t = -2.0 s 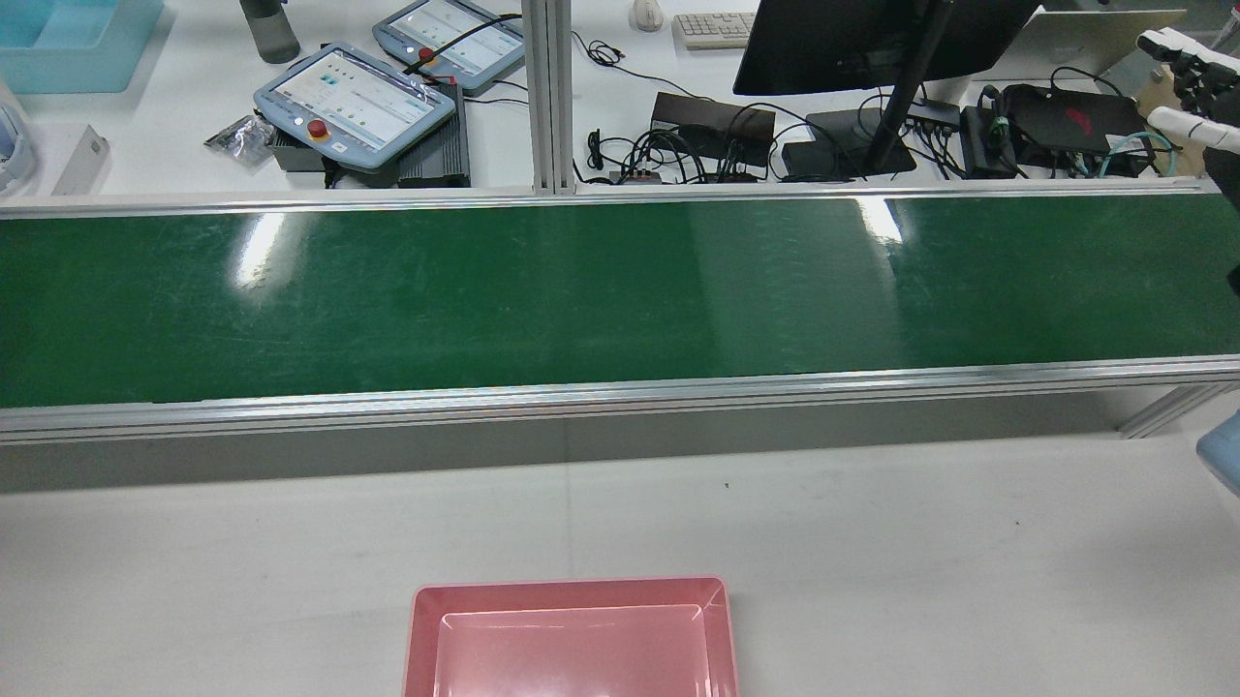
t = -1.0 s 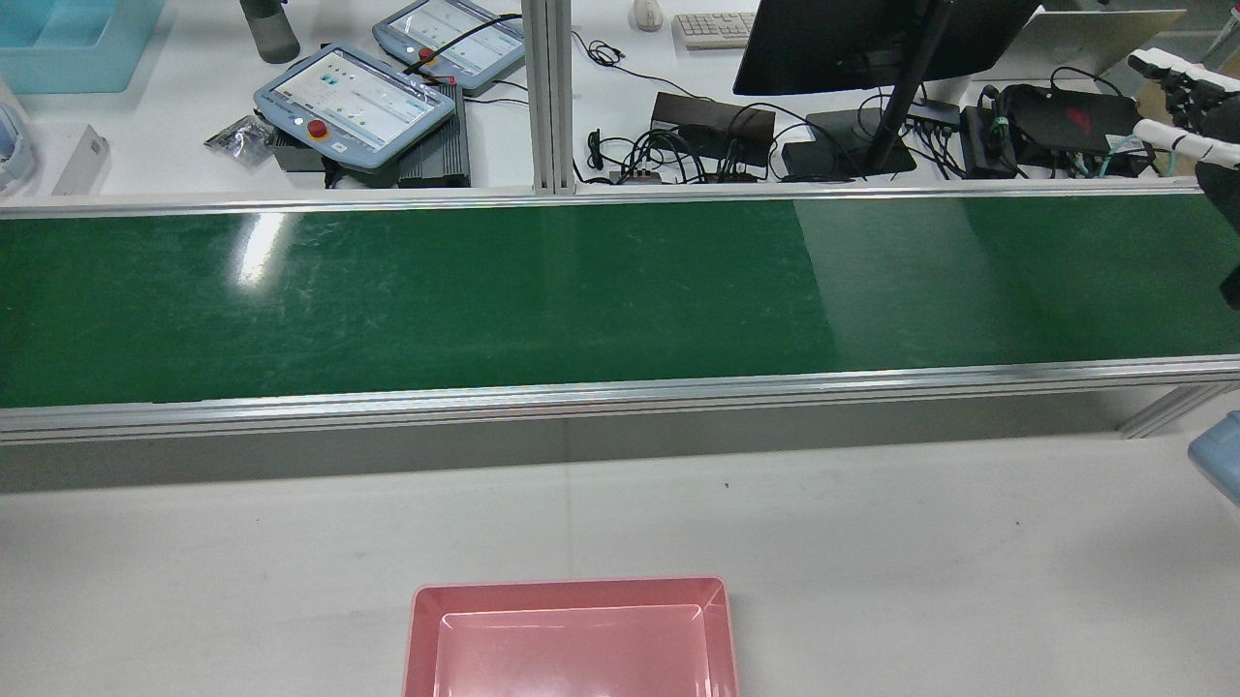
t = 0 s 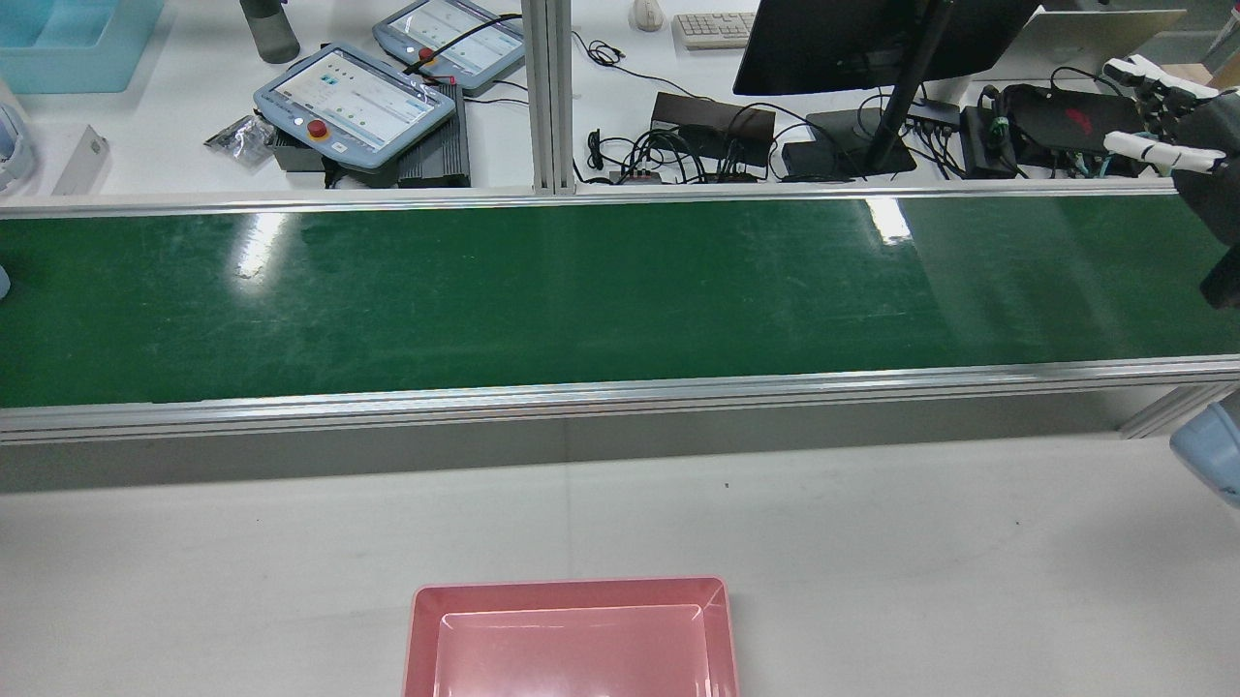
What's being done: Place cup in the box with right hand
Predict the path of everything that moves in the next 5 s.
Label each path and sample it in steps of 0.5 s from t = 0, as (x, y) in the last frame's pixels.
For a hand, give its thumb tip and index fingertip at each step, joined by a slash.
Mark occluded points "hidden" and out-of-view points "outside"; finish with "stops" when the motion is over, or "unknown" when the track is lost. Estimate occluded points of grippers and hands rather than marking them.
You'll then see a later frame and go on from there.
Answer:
blue plastic cup: (2, 281) (30, 257) (81, 249) (146, 247) (210, 244) (272, 242) (341, 241) (406, 239) (473, 237) (537, 235) (599, 234)
right robot hand: (1108, 141)/(1106, 68) (1078, 137)/(1075, 69) (1035, 154)/(1026, 84) (997, 179)/(981, 100) (959, 205)/(935, 116) (948, 211)/(924, 121) stops

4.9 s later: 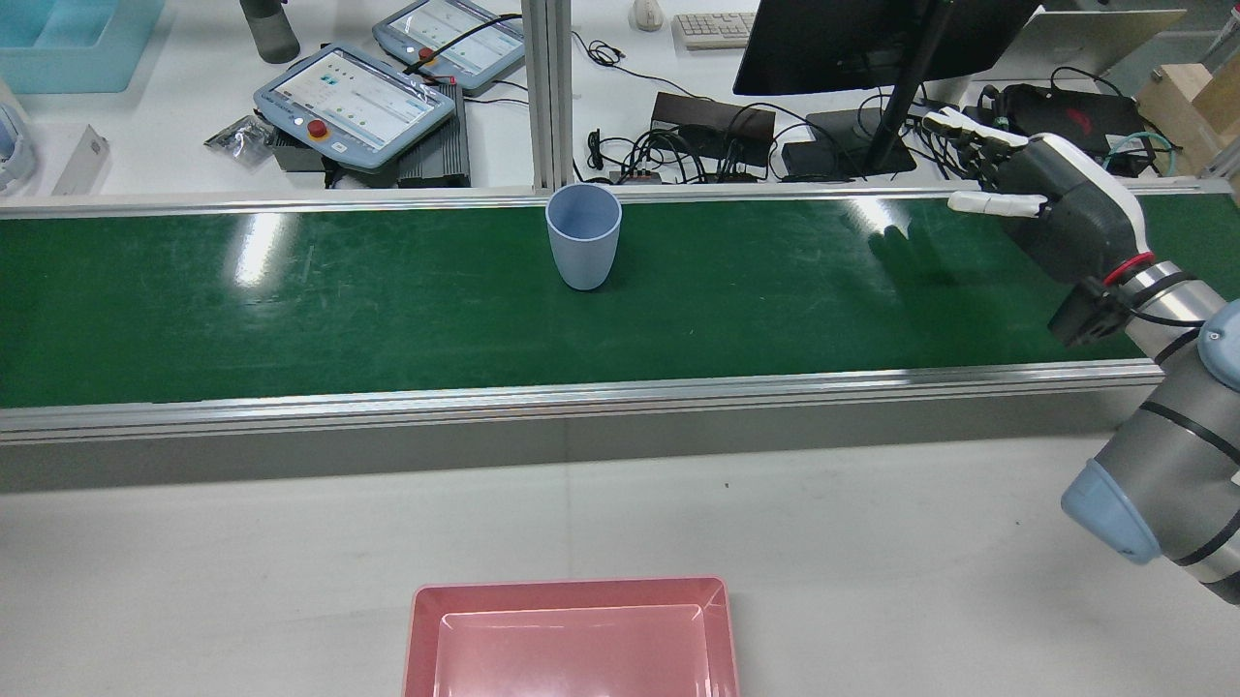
blue plastic cup: (583, 234) (645, 232) (706, 230) (766, 229) (825, 227) (883, 227) (923, 225) (934, 218) (900, 197) (794, 260) (672, 444)
right robot hand: (951, 201)/(926, 116) (936, 220)/(903, 140) (924, 231)/(892, 154) (916, 234)/(886, 159) (909, 237)/(880, 164) (903, 237)/(877, 166) (900, 232)/(880, 168) (896, 227)/(881, 170) (861, 207)/(838, 136) (757, 275)/(714, 189) (635, 475)/(574, 382)

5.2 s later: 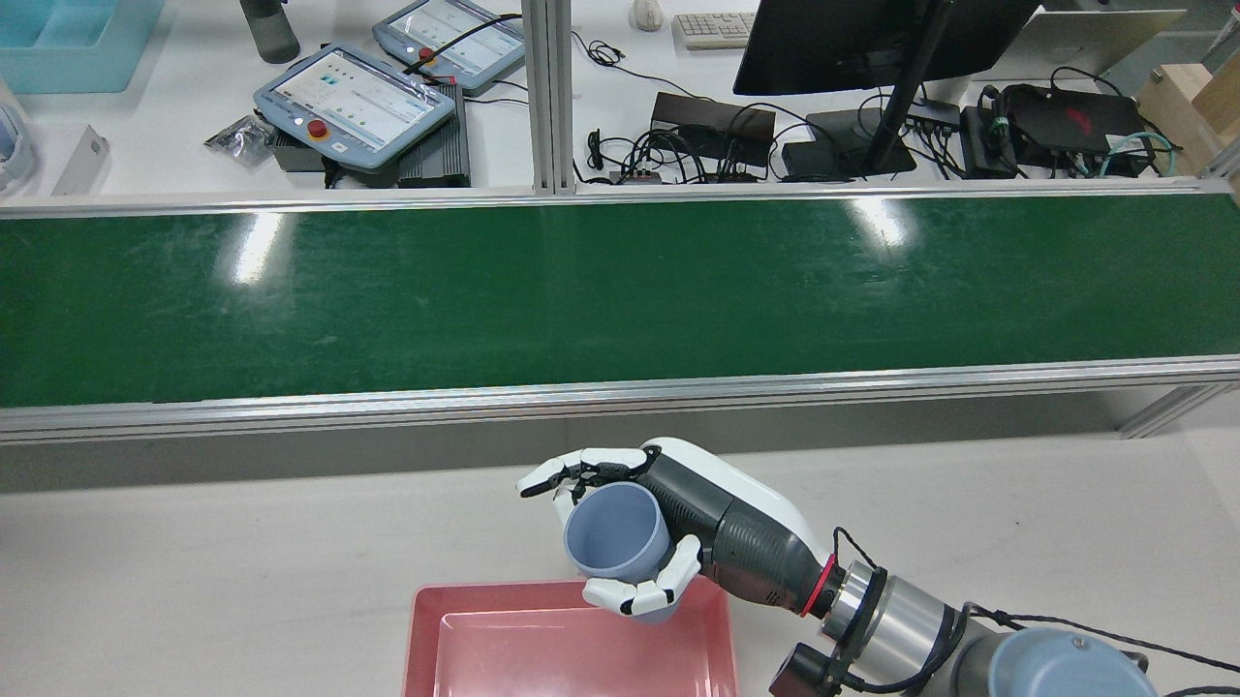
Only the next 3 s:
blue plastic cup: (624, 550) (607, 598) (593, 624) (552, 664) (492, 693) hidden hidden
right robot hand: (587, 590)/(519, 490) (571, 645)/(500, 529) (572, 667)/(490, 529) (602, 676)/(490, 515) (661, 599)/(536, 444) (811, 383)/(728, 260) (960, 168)/(921, 77)

